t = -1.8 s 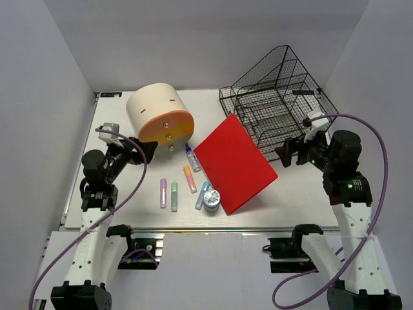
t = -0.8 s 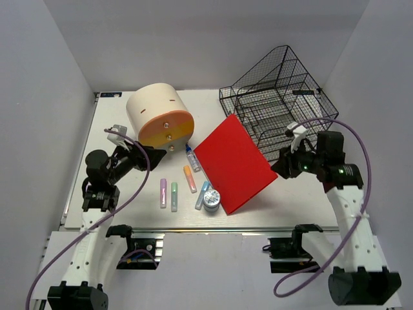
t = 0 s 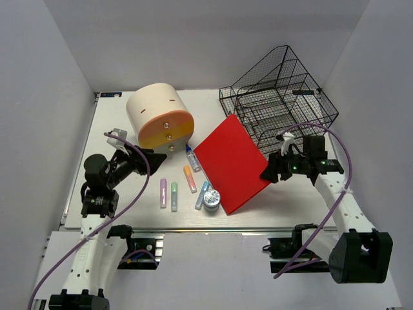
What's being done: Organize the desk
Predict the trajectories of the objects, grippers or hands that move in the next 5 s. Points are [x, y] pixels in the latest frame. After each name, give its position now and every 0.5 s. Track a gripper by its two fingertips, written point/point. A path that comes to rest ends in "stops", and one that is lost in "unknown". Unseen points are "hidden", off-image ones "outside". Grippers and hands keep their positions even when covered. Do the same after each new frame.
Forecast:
red folder: [234, 164] [231, 164] [235, 142] [235, 117] [229, 91] [219, 75] [213, 74] [216, 78] [232, 91] [239, 103] [239, 108]
robot's left gripper: [154, 150]/[166, 155] [154, 150]/[166, 155] [155, 151]/[167, 155] [159, 148]/[170, 151] [166, 131]/[174, 134] [191, 109]/[198, 114] [200, 104]/[203, 109] [201, 107]/[201, 108] [211, 105]/[212, 106] [214, 117]/[214, 118] [213, 117]/[213, 118]
robot's right gripper: [260, 176]/[269, 171] [260, 174]/[260, 174] [262, 158]/[262, 158] [266, 135]/[266, 135] [266, 116]/[266, 116] [263, 102]/[263, 102] [261, 106]/[261, 106] [261, 106]/[262, 105] [263, 103]/[267, 93] [261, 102]/[262, 99] [260, 104]/[260, 104]

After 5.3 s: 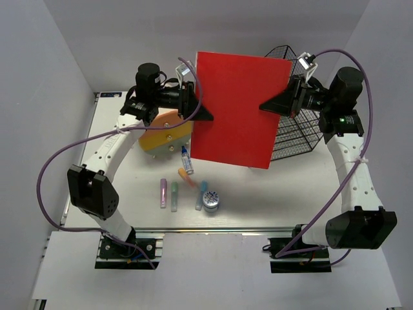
red folder: [239, 109] [258, 92] [280, 83] [299, 88] [303, 99] [302, 101] [291, 107] [289, 109] [287, 111] [285, 110] [285, 108]
robot's left gripper: [214, 116]/[214, 118] [181, 83]/[195, 88] [161, 98]/[179, 102] [160, 109]/[177, 113] [162, 116]/[179, 119] [163, 116]/[179, 119] [166, 117]/[182, 120] [172, 118]/[186, 121] [176, 119]/[189, 123] [183, 121]/[195, 123] [212, 123]/[226, 123]
robot's right gripper: [259, 105]/[259, 105] [272, 91]/[272, 91] [298, 83]/[298, 83] [318, 87]/[318, 87] [319, 99]/[319, 99] [318, 103]/[318, 103] [314, 100]/[309, 115] [316, 92]/[315, 111] [315, 100]/[318, 118] [312, 109]/[317, 127] [314, 108]/[322, 124]

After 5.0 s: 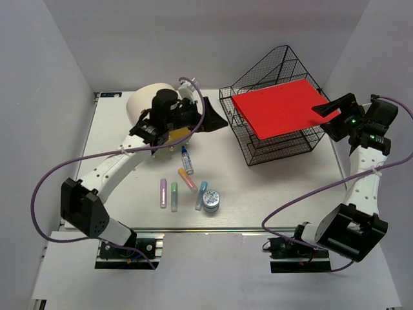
robot's left gripper: [212, 123]/[226, 123] [229, 119]/[245, 118] [241, 115]/[257, 114] [244, 111]/[261, 110] [240, 114]/[257, 113] [226, 102]/[245, 104] [174, 124]/[192, 130] [178, 151]/[186, 152] [170, 147]/[187, 143] [166, 127]/[182, 121] [165, 130]/[177, 126]
robot's right gripper: [314, 108]/[322, 124] [317, 112]/[325, 128] [325, 114]/[333, 130] [328, 113]/[337, 129] [332, 119]/[342, 135] [334, 120]/[346, 134] [326, 116]/[329, 115] [308, 107]/[309, 106] [245, 118]/[254, 105] [235, 104]/[236, 103] [233, 108]/[235, 107]

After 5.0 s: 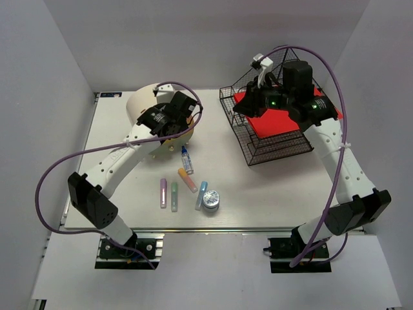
orange drawer with metal knob: [165, 122] [165, 122] [165, 122] [165, 122] [167, 124] [171, 130] stops
robot's left gripper: [165, 130]/[177, 126] [158, 127]/[170, 122] [161, 126]/[172, 122] [163, 128]/[168, 126] [166, 133]/[171, 131] [175, 139]/[180, 137] [172, 142]/[189, 137] [169, 139]/[188, 132] [135, 154]/[153, 149] [128, 163]/[146, 157] [122, 168]/[141, 161]
robot's right gripper: [233, 109]/[235, 107] [235, 108]/[237, 106] [235, 109]/[238, 107] [237, 108]/[239, 106] [237, 109]/[240, 107] [238, 109]/[241, 107] [237, 110]/[242, 106] [229, 133]/[236, 118] [219, 195]/[211, 176] [217, 201]/[210, 181] [211, 199]/[206, 179]

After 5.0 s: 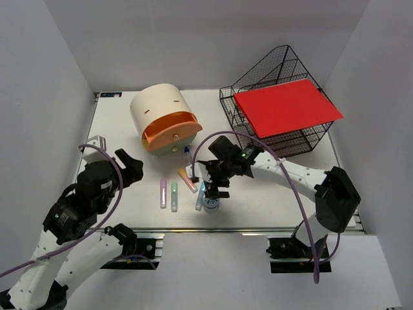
small jar with blue-white lid: [211, 200] [211, 200] [211, 200] [209, 197] [196, 172] [171, 114] [169, 115] [170, 117] stops
robot's left gripper: [122, 168]/[141, 161] [121, 171]/[139, 164] [121, 171]/[139, 164] [122, 171]/[140, 164] [121, 170]/[139, 163] [128, 167]/[144, 159] [135, 170]/[151, 162] stops
robot's right gripper: [211, 199]/[206, 179] [211, 203]/[205, 183] [213, 208]/[206, 189] [213, 206]/[209, 191] [195, 171]/[192, 153] [172, 120]/[176, 99] [167, 120]/[171, 102] [170, 124]/[173, 106] stops

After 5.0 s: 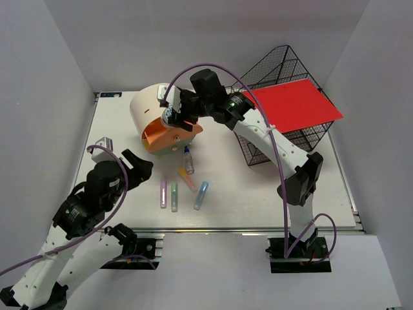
orange drawer with metal knob: [172, 132] [172, 132] [172, 133] [172, 133] [172, 133] [172, 134] [172, 134] [172, 134] [171, 131] [169, 128] [166, 124]
robot's right gripper: [172, 125]/[174, 107] [172, 126]/[174, 108] [171, 128]/[173, 111] [172, 128]/[174, 111] [170, 129]/[173, 108] [167, 118]/[168, 110] [189, 135]/[189, 135] [190, 146]/[190, 146] [182, 133]/[182, 133] [178, 131]/[178, 131] [174, 126]/[174, 126]

